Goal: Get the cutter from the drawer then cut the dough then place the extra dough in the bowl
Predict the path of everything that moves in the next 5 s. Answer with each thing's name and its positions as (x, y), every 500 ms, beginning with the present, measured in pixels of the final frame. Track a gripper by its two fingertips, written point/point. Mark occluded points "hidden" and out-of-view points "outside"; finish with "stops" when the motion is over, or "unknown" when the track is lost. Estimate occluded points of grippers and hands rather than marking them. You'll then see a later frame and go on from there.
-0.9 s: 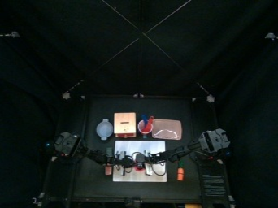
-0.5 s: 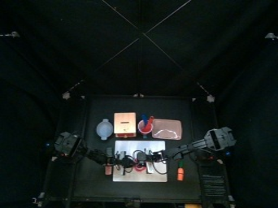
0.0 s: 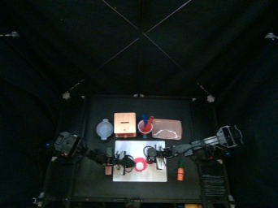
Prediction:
pink dough ring: (139, 165) (138, 162) (138, 162) (138, 162) (137, 161) (137, 161) (137, 161) (137, 161) (136, 160) (134, 155) (129, 142)
round metal dough cutter: (150, 160) (158, 157) stops
left gripper: (135, 165)/(135, 163) (134, 162)/(134, 159) (134, 161)/(134, 158) (135, 160)/(135, 157) (133, 160)/(135, 154) (133, 161)/(135, 153) (134, 162)/(135, 153) (134, 161)/(135, 155) (134, 159)/(135, 156) (132, 153)/(133, 151) (128, 140)/(128, 138)
right gripper: (149, 160)/(149, 158) (156, 158)/(156, 155) (155, 158)/(154, 155) (155, 159)/(153, 155) (153, 160)/(152, 153) stops

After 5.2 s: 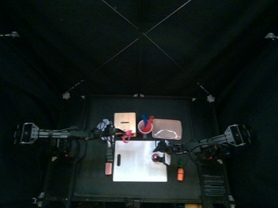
pink dough ring: (127, 136) (115, 132) (103, 129) stops
left gripper: (126, 134)/(126, 132) (116, 130)/(115, 129) (105, 126)/(104, 125) (106, 128)/(105, 126) (106, 128)/(106, 126) (107, 126)/(106, 124) (107, 126)/(105, 123) (108, 128)/(105, 124) (110, 132)/(107, 129) (110, 133)/(108, 132) (110, 133)/(108, 132)
right gripper: (154, 160)/(153, 152) (155, 160)/(153, 152) (155, 160)/(153, 152) (155, 160)/(153, 152) (155, 160)/(153, 152) (155, 160)/(153, 152) (155, 160)/(153, 152) (153, 158)/(152, 150) (150, 154)/(150, 145) (151, 148)/(153, 138) (152, 148)/(154, 138)

